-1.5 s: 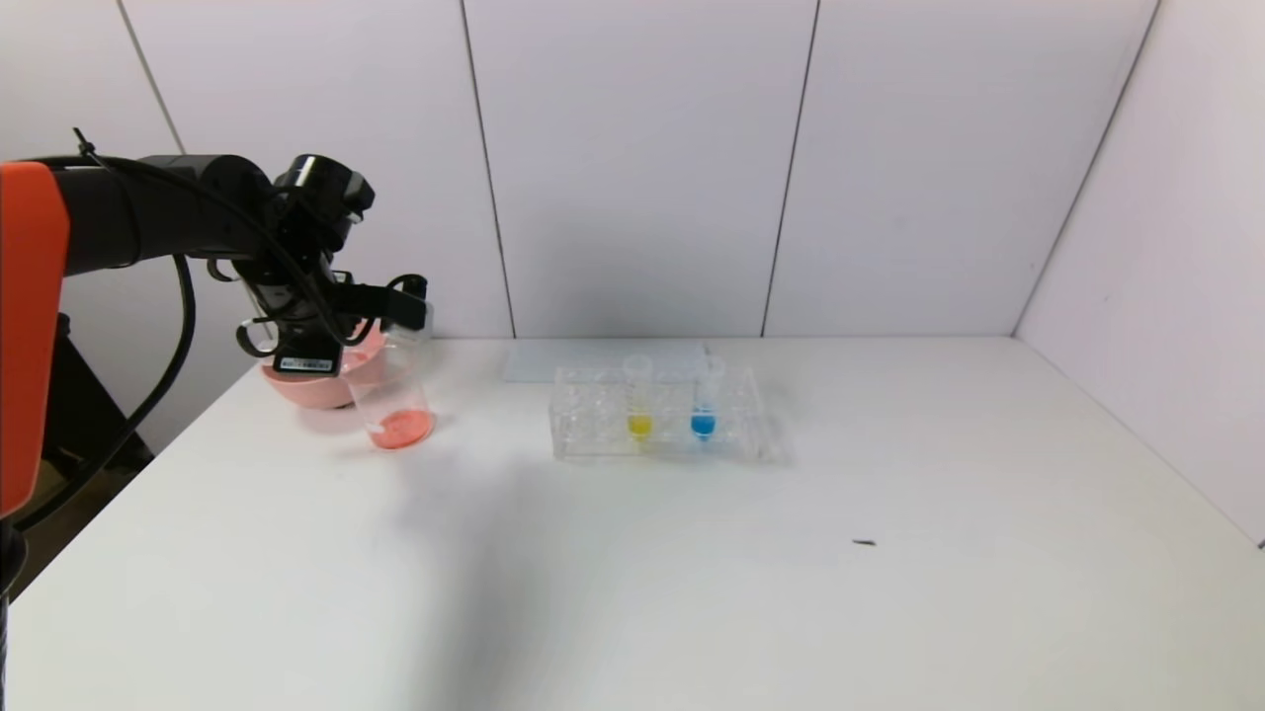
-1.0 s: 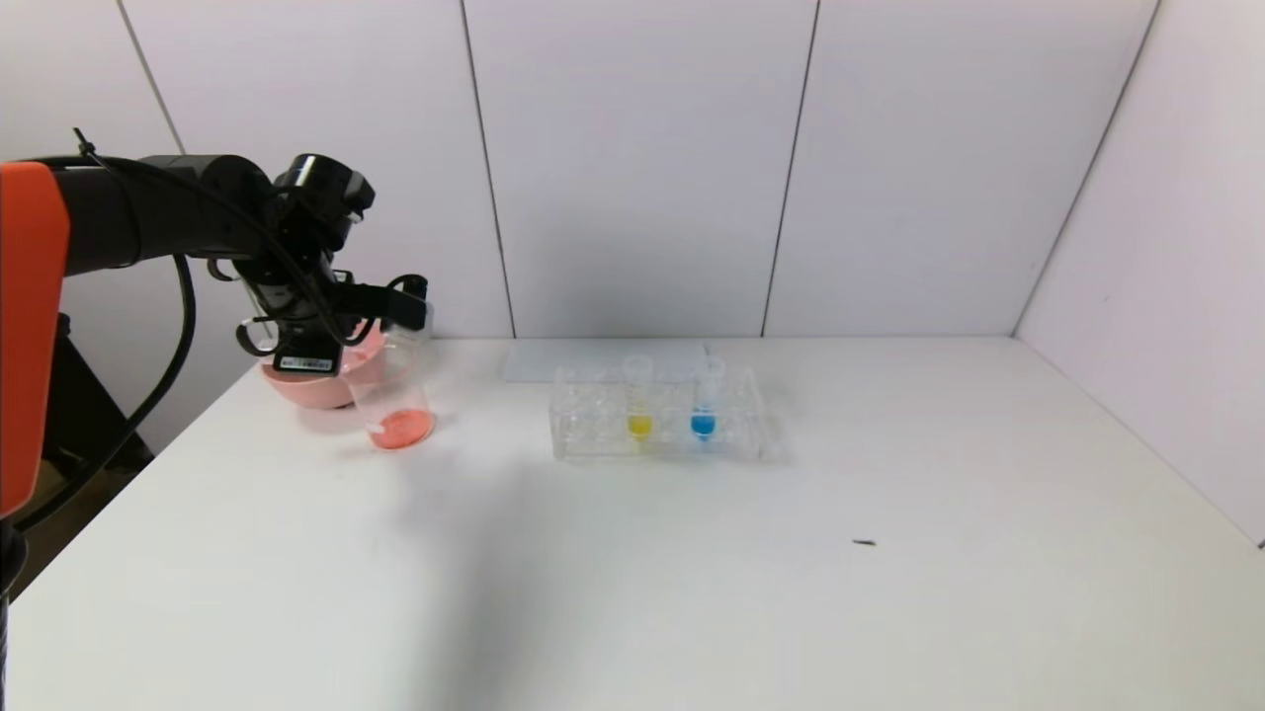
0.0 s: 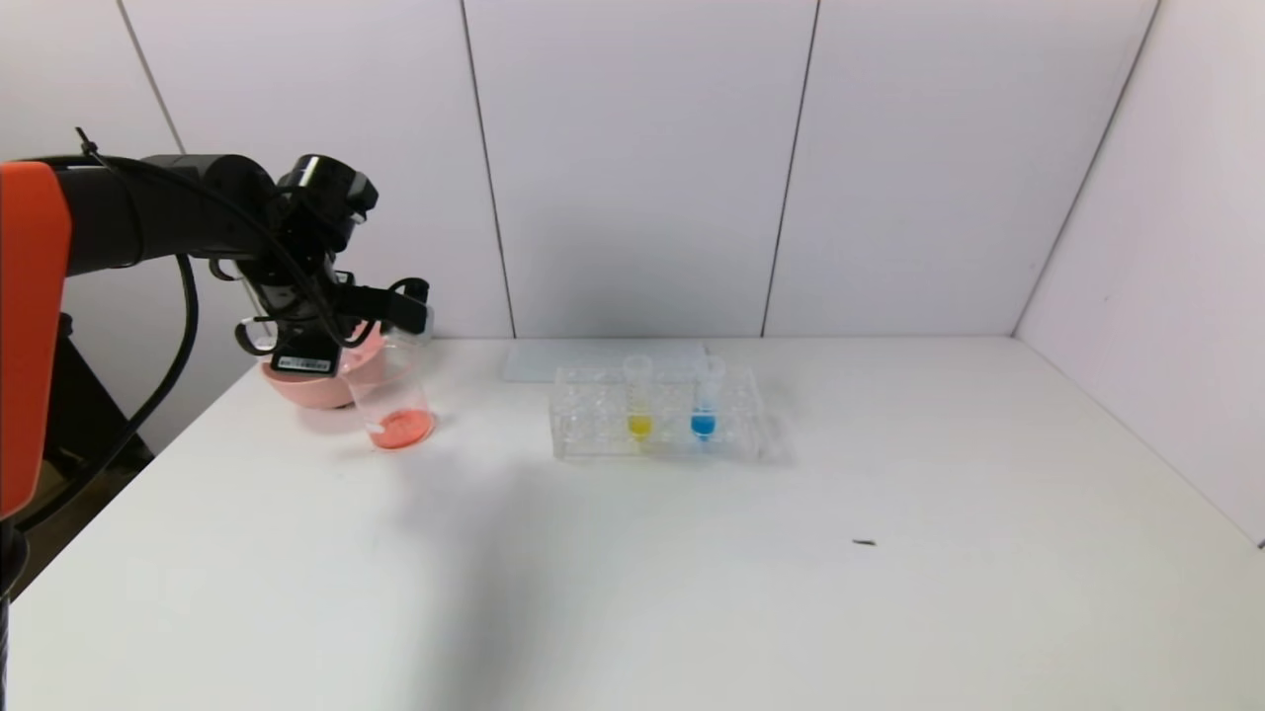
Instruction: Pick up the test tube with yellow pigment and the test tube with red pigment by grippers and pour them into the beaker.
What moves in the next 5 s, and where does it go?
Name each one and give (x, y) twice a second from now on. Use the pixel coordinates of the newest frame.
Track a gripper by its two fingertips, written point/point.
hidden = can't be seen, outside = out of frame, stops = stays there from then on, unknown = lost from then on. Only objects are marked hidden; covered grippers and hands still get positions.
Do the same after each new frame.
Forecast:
test tube with red pigment: (320, 359) (320, 359) (319, 359) (317, 361) (316, 361) (316, 361) (314, 360) (313, 356) (311, 352) (305, 344) (306, 334)
robot's left gripper: (332, 341)/(329, 358) (332, 341)/(329, 358) (332, 340)/(328, 357) (331, 342)/(326, 360) (330, 344)/(325, 362) (330, 344)/(325, 362) (329, 343)/(324, 361) (325, 335)/(322, 353) (332, 330)/(333, 348) (319, 327)/(323, 344) (315, 317)/(321, 331)

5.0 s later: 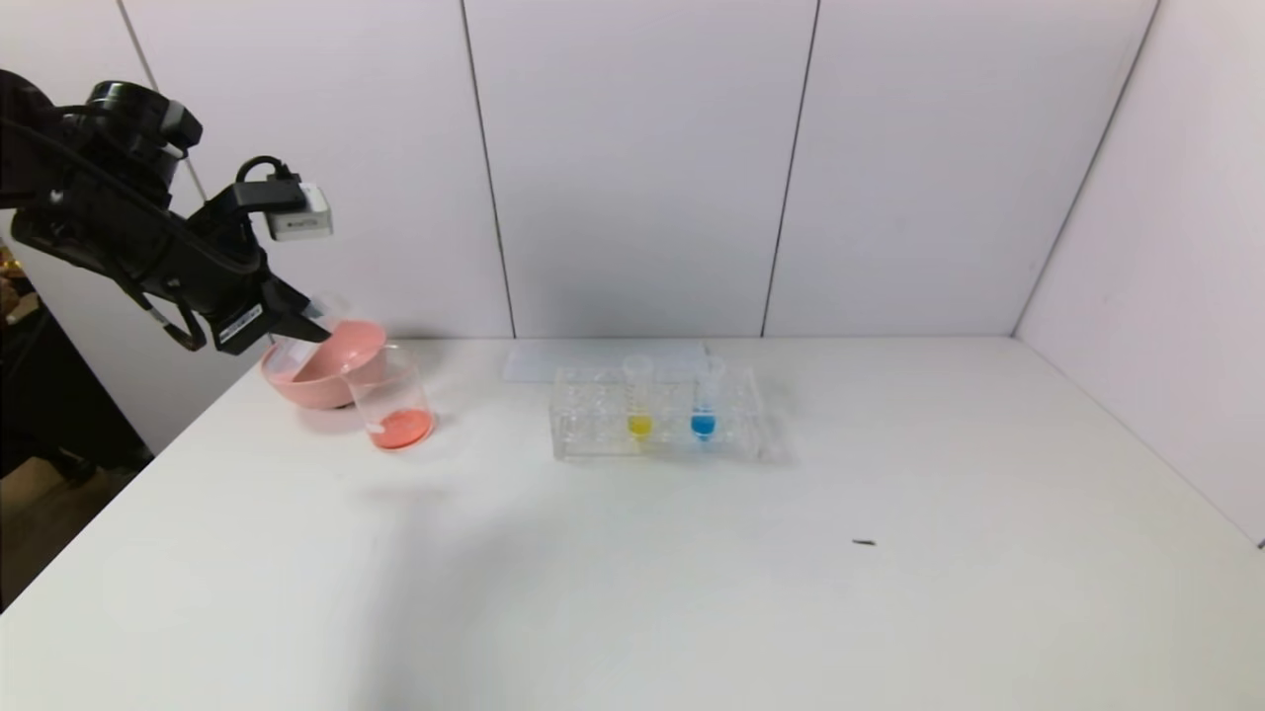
test tube with red pigment: (306, 334) (303, 330) (302, 326) (309, 319) (322, 302) (309, 291) (294, 278) (273, 264) (265, 263) (278, 275) (297, 300)
robot's left gripper: (315, 317)/(321, 331) (305, 307)/(313, 319) (304, 298)/(314, 306) (306, 291)/(318, 295) (315, 275)/(329, 280) (301, 266)/(315, 269) (284, 256)/(301, 257) (257, 243)/(275, 243) (245, 244)/(264, 243) (260, 256)/(277, 256) (276, 278)/(293, 277)

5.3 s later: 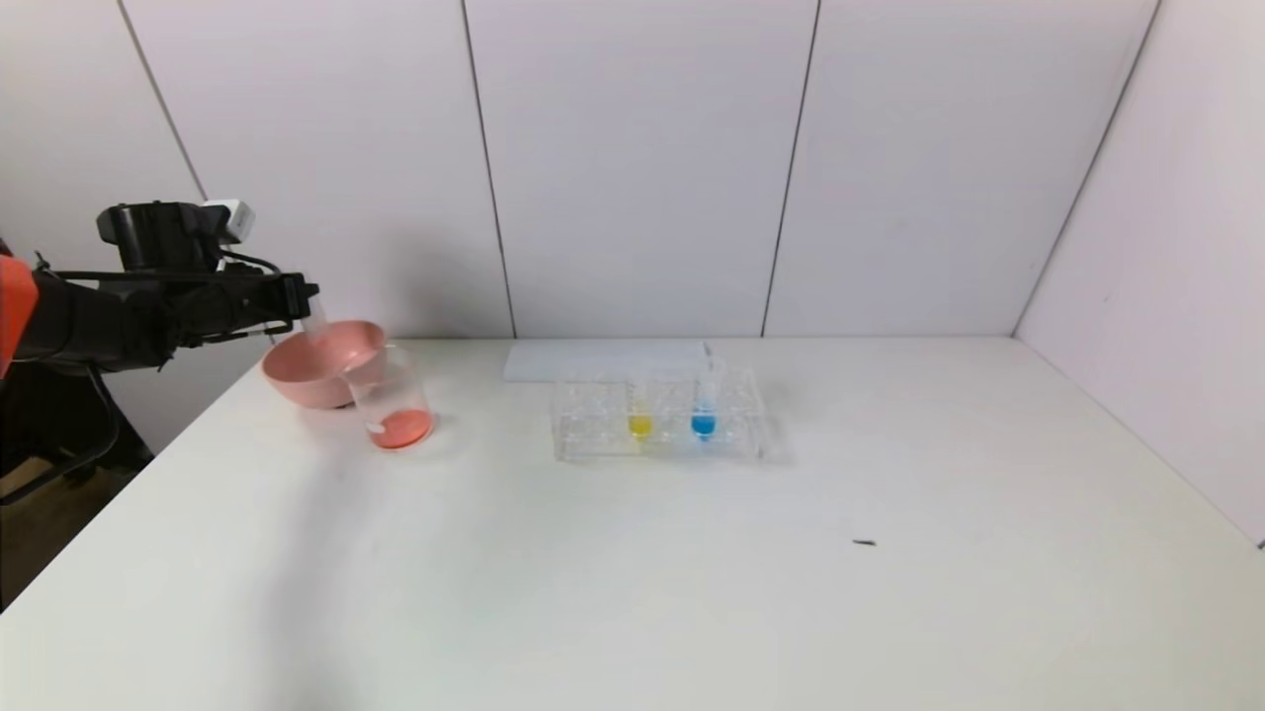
test tube with red pigment: (310, 316) (320, 331) (327, 344) (330, 350) (331, 351) (332, 353) (333, 354) (341, 352) (330, 355) (339, 352) (328, 355)
robot's left gripper: (294, 290)/(309, 289) (308, 307)/(323, 306) (314, 316)/(329, 315) (318, 324)/(333, 323) (306, 331)/(354, 327) (298, 332)/(361, 327) (283, 315)/(350, 310) (267, 290)/(337, 286) (242, 265)/(319, 261) (222, 240)/(305, 237) (242, 232)/(326, 231)

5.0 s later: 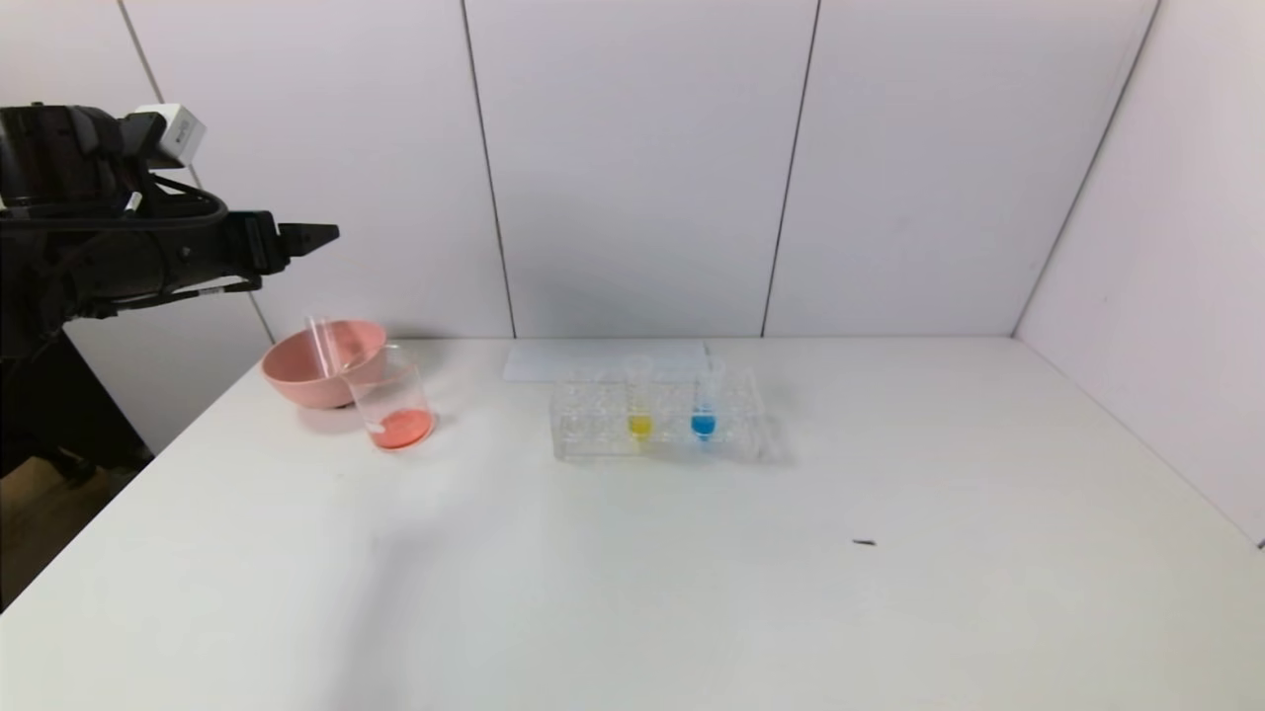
robot's left gripper: (242, 232)/(326, 231) (280, 240)/(364, 241) (327, 264)/(409, 271) (358, 275)/(440, 295) (420, 328)/(498, 356) (493, 350)/(568, 384) (540, 377)/(617, 413) (570, 392)/(648, 426) (580, 374)/(657, 403) (595, 368)/(670, 395) (600, 370)/(673, 393)

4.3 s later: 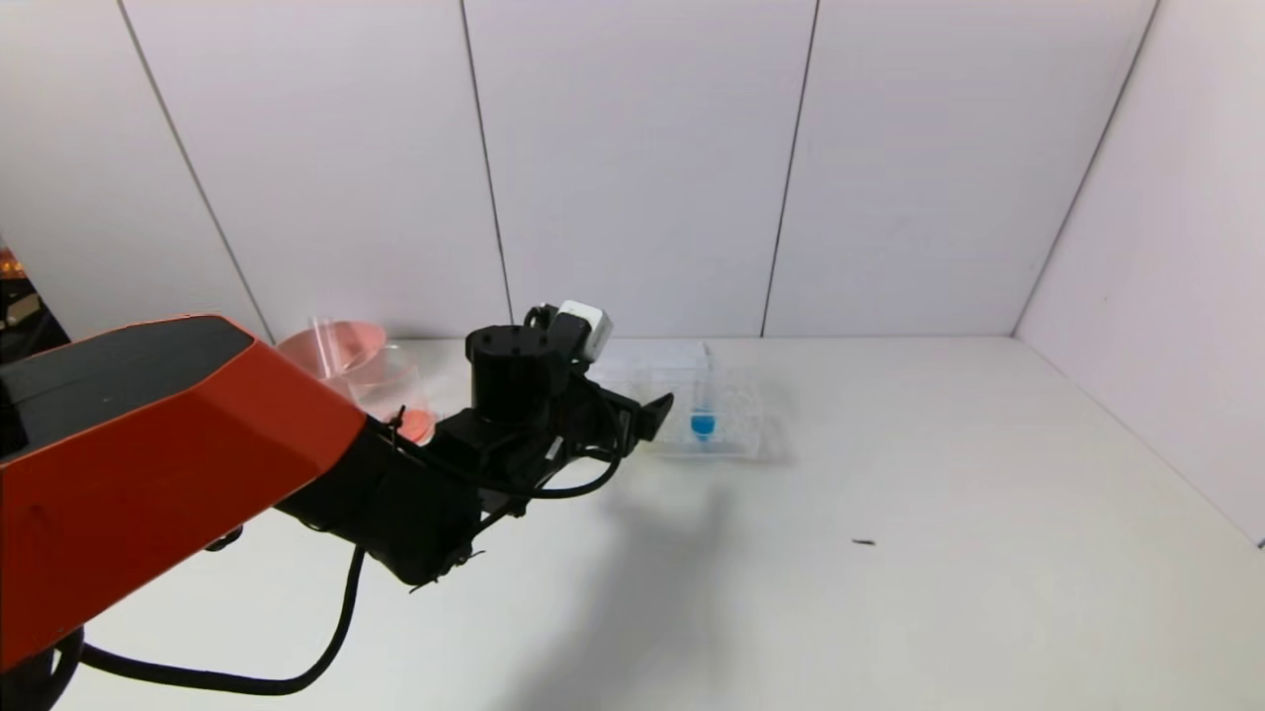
test tube with yellow pigment: (638, 401) (638, 401) (638, 401) (638, 401) (638, 401) (637, 397) (636, 390) (632, 367) (615, 338) (572, 311) (503, 286)
robot's left gripper: (589, 372)/(664, 400) (597, 367)/(671, 390) (602, 371)/(674, 394) (600, 369)/(671, 391) (620, 375)/(652, 385) (627, 378)/(644, 383) (626, 364)/(643, 370) (622, 340)/(640, 346) (615, 311)/(635, 317) (583, 290)/(604, 296) (491, 261)/(513, 266)

